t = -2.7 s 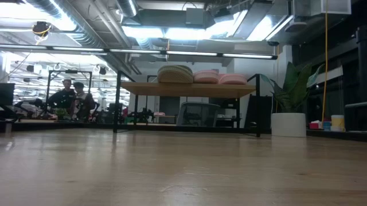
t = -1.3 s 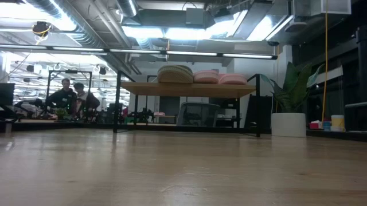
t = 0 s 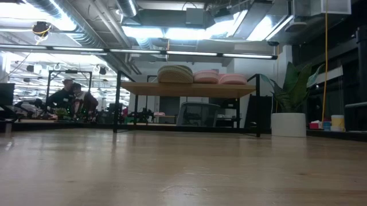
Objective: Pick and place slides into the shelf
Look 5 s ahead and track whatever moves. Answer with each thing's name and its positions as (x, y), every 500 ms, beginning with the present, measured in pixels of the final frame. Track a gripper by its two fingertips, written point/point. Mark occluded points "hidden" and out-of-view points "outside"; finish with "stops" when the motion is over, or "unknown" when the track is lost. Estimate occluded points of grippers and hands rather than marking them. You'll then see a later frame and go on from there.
off-white slide sandal: hidden (215, 11) (208, 6) (225, 9) (206, 3) (198, 6) (195, 9) (184, 10) (169, 11) (157, 19) (148, 31)
robot's left gripper: outside outside outside outside outside outside outside outside outside outside (131, 16)/(131, 16)
robot's right gripper: outside outside outside outside outside (311, 32)/(311, 32) (250, 43)/(250, 43) (267, 25)/(267, 25) (249, 57)/(249, 58) (239, 66)/(239, 66) (236, 69)/(236, 69)

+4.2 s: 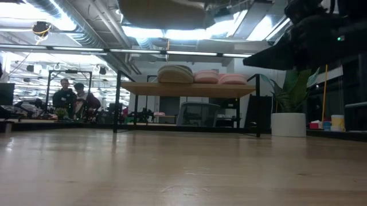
off-white slide sandal: (163, 11) (153, 24) (144, 36) (134, 48) (128, 58) (127, 60) (129, 60) (133, 61) (137, 63) (142, 64) (145, 64)
robot's left gripper: outside (138, 1)/(138, 1) (127, 22)/(127, 22) (123, 31)/(123, 31) (120, 44)/(120, 44) (121, 48)/(121, 48) (127, 49)/(127, 49) (139, 50)/(139, 50) (144, 58)/(144, 58) (149, 57)/(149, 58) (150, 58)/(150, 58)
robot's right gripper: (243, 62)/(243, 62) (237, 68)/(237, 68) (236, 69)/(236, 69) (236, 69)/(236, 69) (236, 68)/(236, 68) stops

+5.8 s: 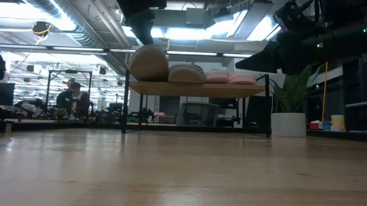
robot's left gripper: (153, 51)/(154, 52) (147, 52)/(148, 55) (147, 50)/(146, 52) (138, 16)/(138, 17) outside outside (99, 16)/(92, 9) (105, 35)/(99, 29) (106, 49)/(99, 44) (105, 62)/(99, 58) (104, 69)/(97, 65)
robot's right gripper: (235, 66)/(235, 66) (235, 66)/(235, 66) (235, 66)/(235, 66) (239, 34)/(239, 35) outside outside (311, 4)/(310, 4) (311, 27)/(310, 27) (309, 30)/(309, 31) (311, 39)/(310, 39) (313, 61)/(313, 61)

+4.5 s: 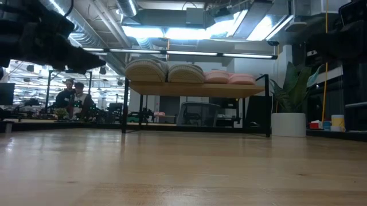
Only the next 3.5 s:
robot's left gripper: (105, 62)/(99, 58) (104, 69)/(97, 65) stops
robot's right gripper: (311, 39)/(310, 39) (313, 61)/(313, 61) (313, 61)/(313, 61) (316, 34)/(316, 34) (298, 45)/(298, 45) stops

